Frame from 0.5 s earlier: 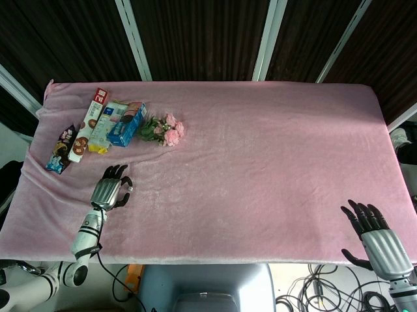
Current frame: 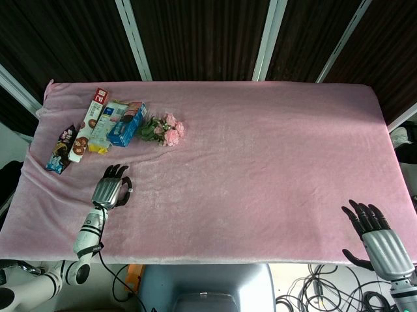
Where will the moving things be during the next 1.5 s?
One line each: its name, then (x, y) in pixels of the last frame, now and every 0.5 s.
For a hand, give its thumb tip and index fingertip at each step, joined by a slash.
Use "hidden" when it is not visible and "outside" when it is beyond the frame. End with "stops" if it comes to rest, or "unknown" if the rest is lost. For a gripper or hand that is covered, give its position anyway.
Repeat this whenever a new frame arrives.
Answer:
left robot hand: (129, 192)/(131, 189) (132, 192)/(134, 189) (125, 194)/(128, 190) (120, 205)/(124, 182)

